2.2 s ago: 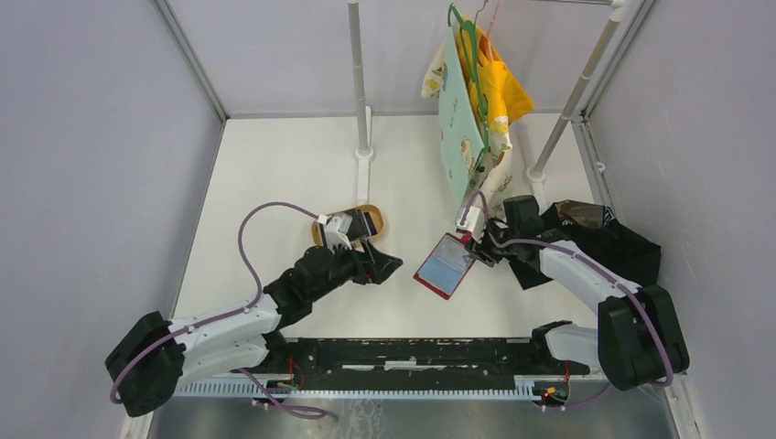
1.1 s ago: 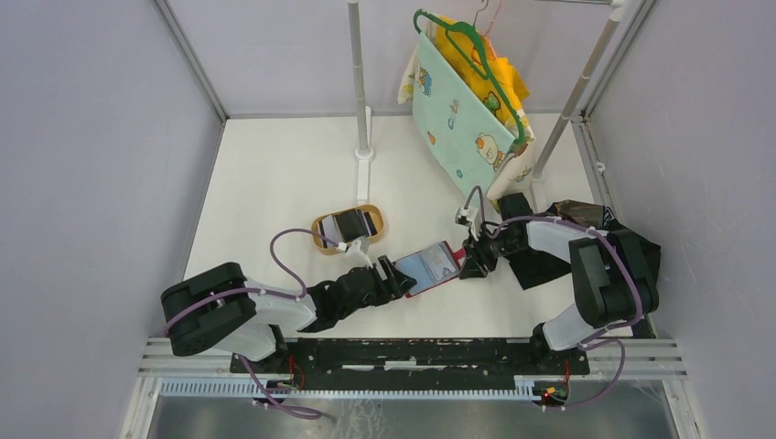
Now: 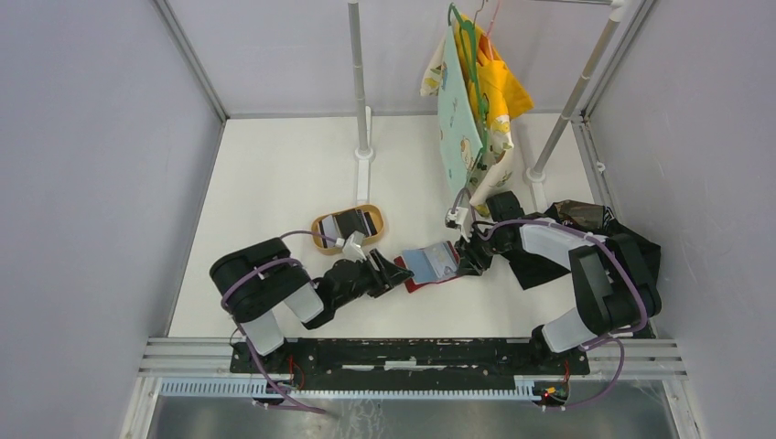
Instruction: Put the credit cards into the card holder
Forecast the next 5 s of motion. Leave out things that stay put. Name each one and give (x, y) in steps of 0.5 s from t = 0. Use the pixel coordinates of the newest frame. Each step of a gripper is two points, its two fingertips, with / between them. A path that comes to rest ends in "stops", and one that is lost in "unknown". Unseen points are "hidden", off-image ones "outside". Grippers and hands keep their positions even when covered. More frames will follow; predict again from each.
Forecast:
red card holder: (428, 266) (430, 265) (432, 263) (435, 262) (439, 260) (444, 257) stops
robot's left gripper: (404, 278)/(413, 273) (408, 282)/(415, 278) (414, 279)/(422, 274) (418, 273)/(427, 268) (428, 259)/(436, 257) (441, 249)/(454, 249) (441, 253)/(447, 253) (441, 251)/(444, 251) (441, 252)/(444, 252) (436, 250)/(445, 251) (419, 237)/(432, 240)
robot's right gripper: (457, 273)/(460, 264) (456, 272)/(459, 263) (456, 272)/(459, 263) (456, 272)/(459, 263) (456, 273)/(459, 264) (460, 270)/(464, 259) (471, 257)/(475, 243) (472, 256)/(478, 246) (469, 251)/(471, 248) stops

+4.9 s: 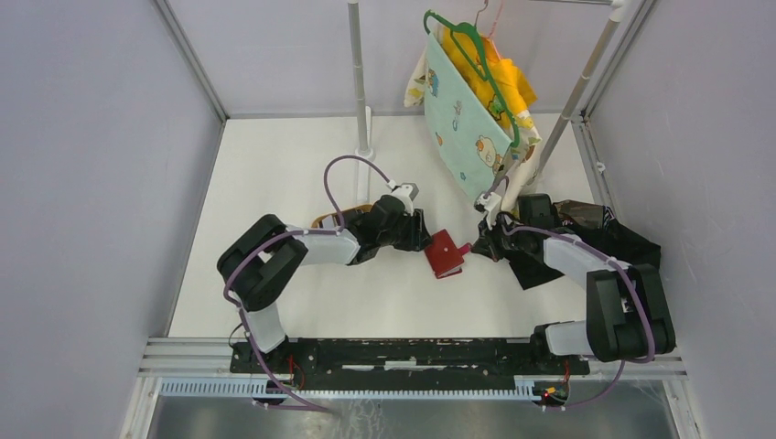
red card holder: (445, 255) (445, 255) (447, 263) (450, 273) (451, 279) stops
robot's left gripper: (420, 239)/(432, 241) (426, 236)/(442, 242) (432, 248)/(434, 249) (430, 272)/(433, 273) (434, 266)/(437, 266) (445, 268)/(445, 268) stops
robot's right gripper: (471, 248)/(471, 248) (469, 249)/(469, 249) (466, 250)/(466, 250) (458, 264)/(458, 264) (460, 261)/(460, 261) (461, 263)/(460, 261) (459, 266)/(460, 253) (460, 258)/(461, 254) stops

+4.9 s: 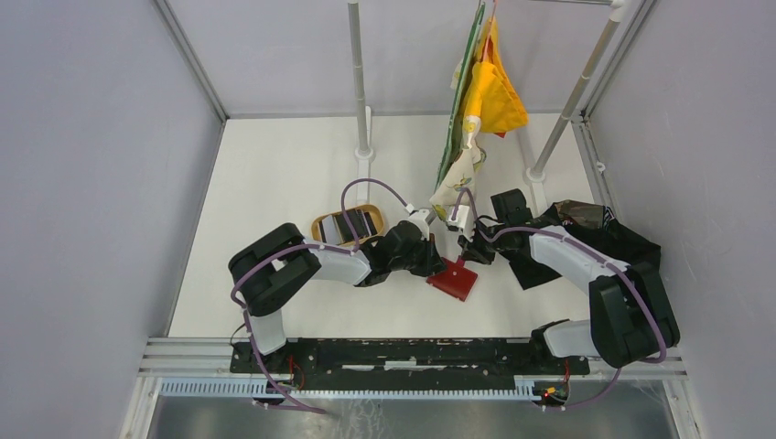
robot's right gripper: (461, 257)/(462, 254) (461, 256)/(462, 254) (462, 257)/(462, 255) (462, 256)/(462, 256) (458, 261)/(458, 261) (454, 272)/(454, 272) (454, 275)/(454, 275) (454, 277)/(454, 277) stops

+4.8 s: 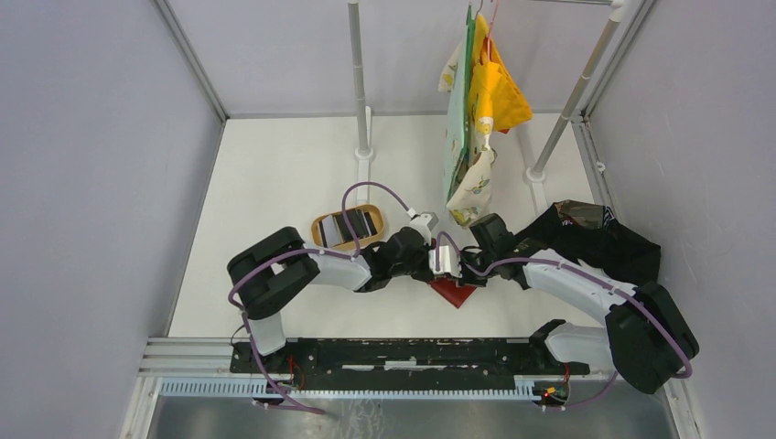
robot's right gripper: (453, 280)/(453, 280) (452, 284)/(452, 284) (456, 284)/(456, 284) (457, 287)/(457, 287) (455, 287)/(455, 287) (453, 288)/(453, 288) (452, 289)/(452, 289) (451, 295)/(451, 295) (453, 302)/(452, 299) (455, 290)/(451, 272) (460, 286)/(459, 274)

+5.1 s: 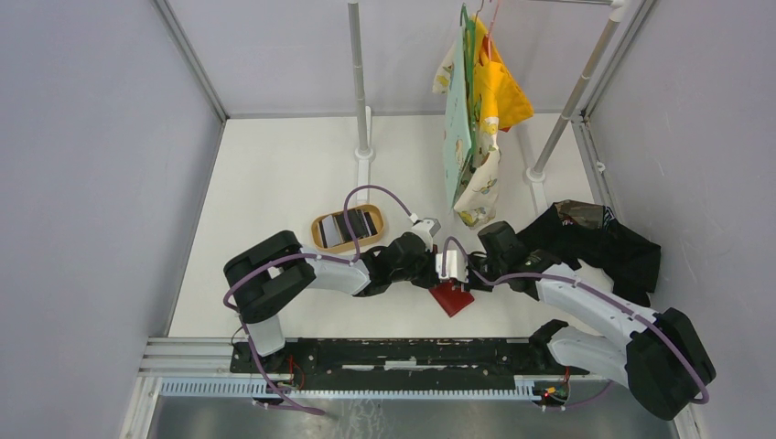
robot's right gripper: (460, 282)/(459, 277) (456, 274)/(456, 274) (447, 268)/(447, 268) (450, 276)/(449, 275) (452, 281)/(452, 277) (452, 278)/(452, 275) (451, 275)/(451, 274) (450, 275)/(450, 275) (449, 282)/(449, 282) stops

